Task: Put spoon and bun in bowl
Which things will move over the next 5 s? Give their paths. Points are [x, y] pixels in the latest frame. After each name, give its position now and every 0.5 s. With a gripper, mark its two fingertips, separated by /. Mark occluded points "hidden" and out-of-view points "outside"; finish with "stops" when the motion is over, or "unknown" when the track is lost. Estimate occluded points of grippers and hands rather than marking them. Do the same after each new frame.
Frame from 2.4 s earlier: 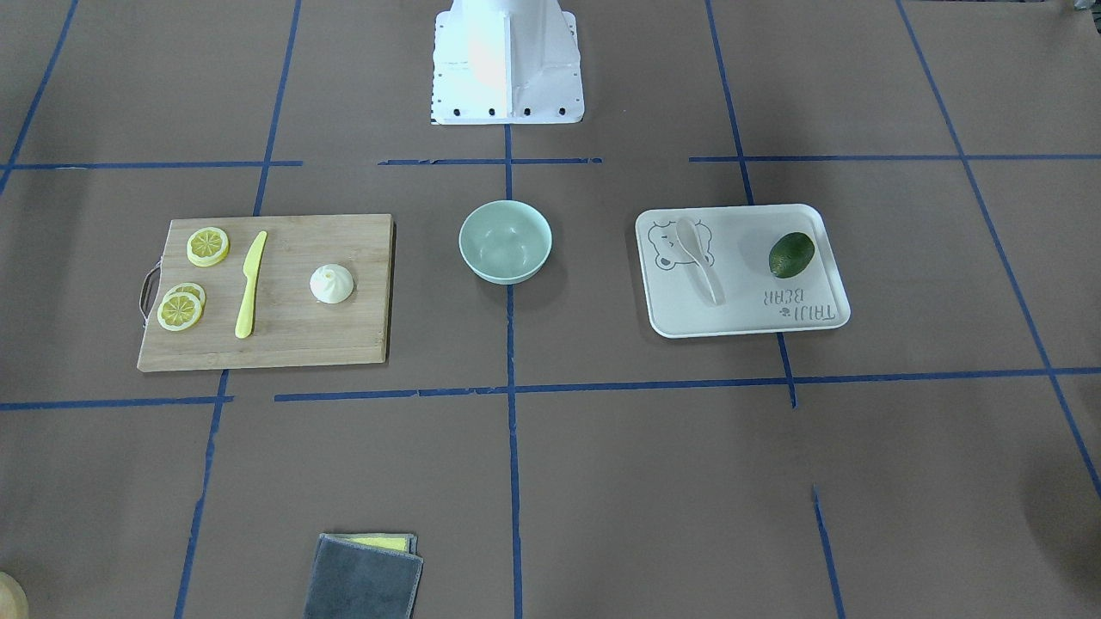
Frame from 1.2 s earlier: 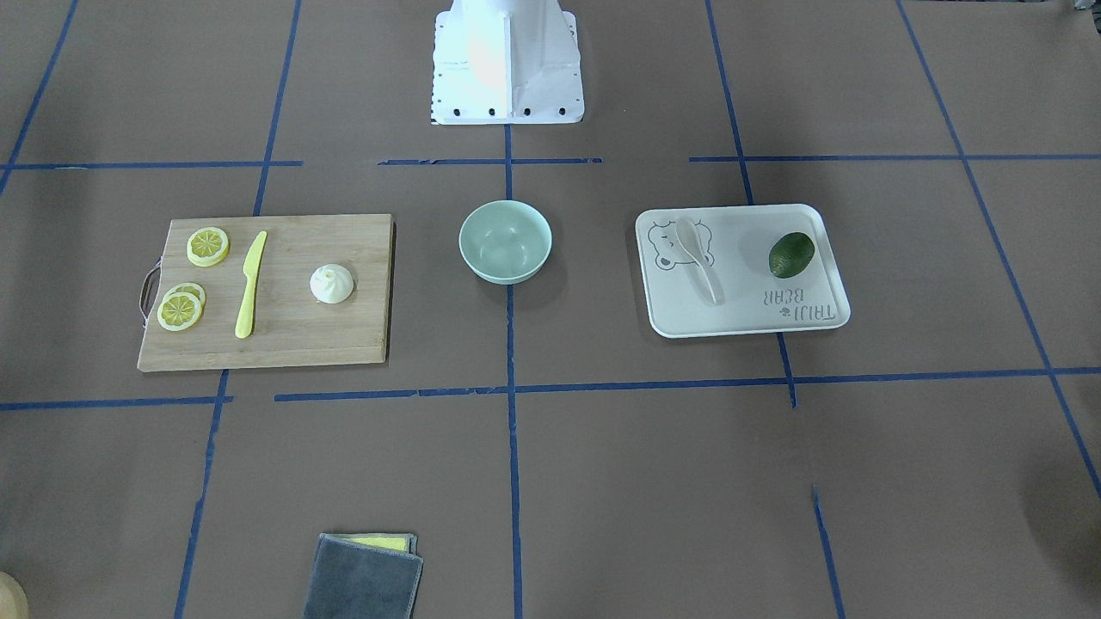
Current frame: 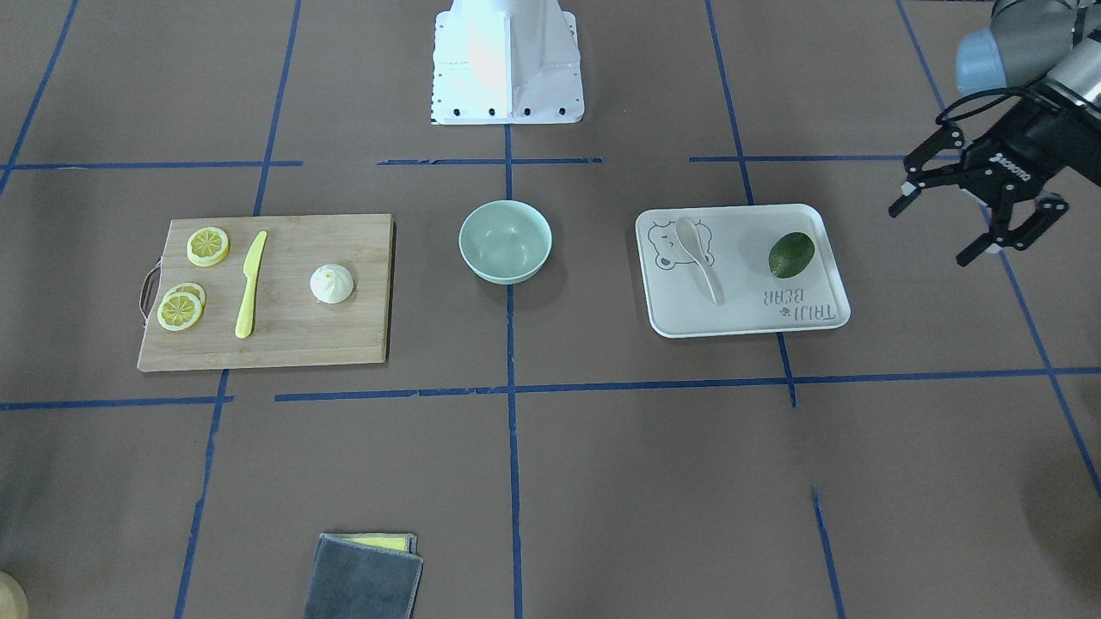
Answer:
white spoon: [697, 256] [697, 256] [697, 256] [697, 256] [697, 256] [696, 256] [672, 255] [649, 254] [608, 252] [530, 250] [523, 256]
robot's left gripper: [960, 263]/[896, 219] [832, 261]/[774, 239] [777, 261]/[727, 261] [734, 276]/[699, 280] [724, 275]/[697, 278] [719, 272]/[693, 275] [709, 272]/[695, 273] [695, 267]/[686, 268] [614, 263]/[605, 266] [536, 252]/[527, 257] [537, 241]/[508, 250]

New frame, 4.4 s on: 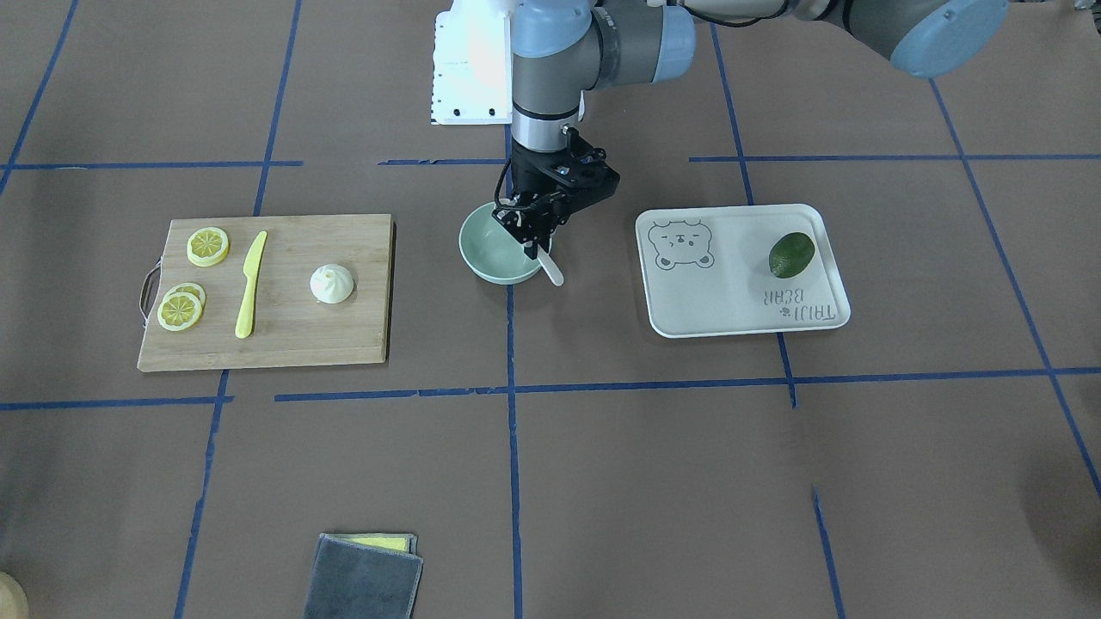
white bun: [332, 284] [332, 284] [332, 284] [332, 284] [332, 284] [332, 284] [332, 284] [332, 284] [332, 284] [332, 284] [380, 266]
robot's left gripper: [542, 254]/[534, 258] [532, 244]/[511, 251] [582, 218]/[522, 222] [719, 245]/[649, 229] [967, 266]/[889, 245] outside outside outside outside stops
robot's right gripper: outside outside outside outside [56, 238]/outside [209, 245]/[127, 268] [324, 248]/[253, 263] [362, 272]/[298, 288] [357, 276]/[306, 290] [334, 283]/[309, 289] [367, 276]/[362, 278]

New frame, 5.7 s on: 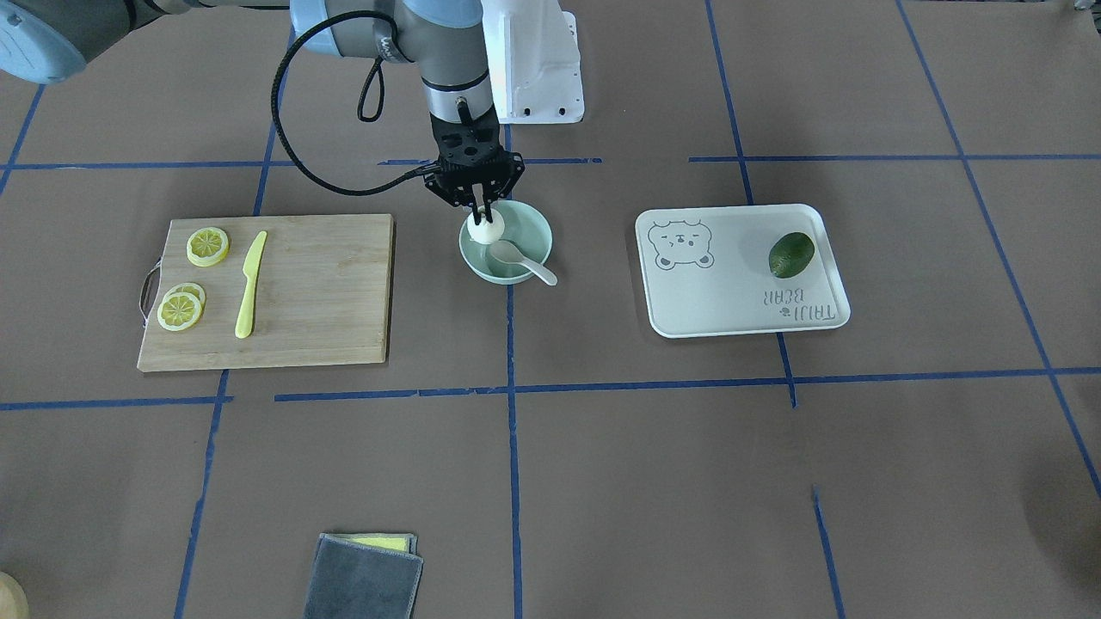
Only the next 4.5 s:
white bun: [485, 225] [487, 235] [489, 245] stops
robot's right gripper: [487, 225]/[479, 226] [503, 221]/[455, 230] [362, 279]/[286, 302] [33, 298]/outside outside outside stops

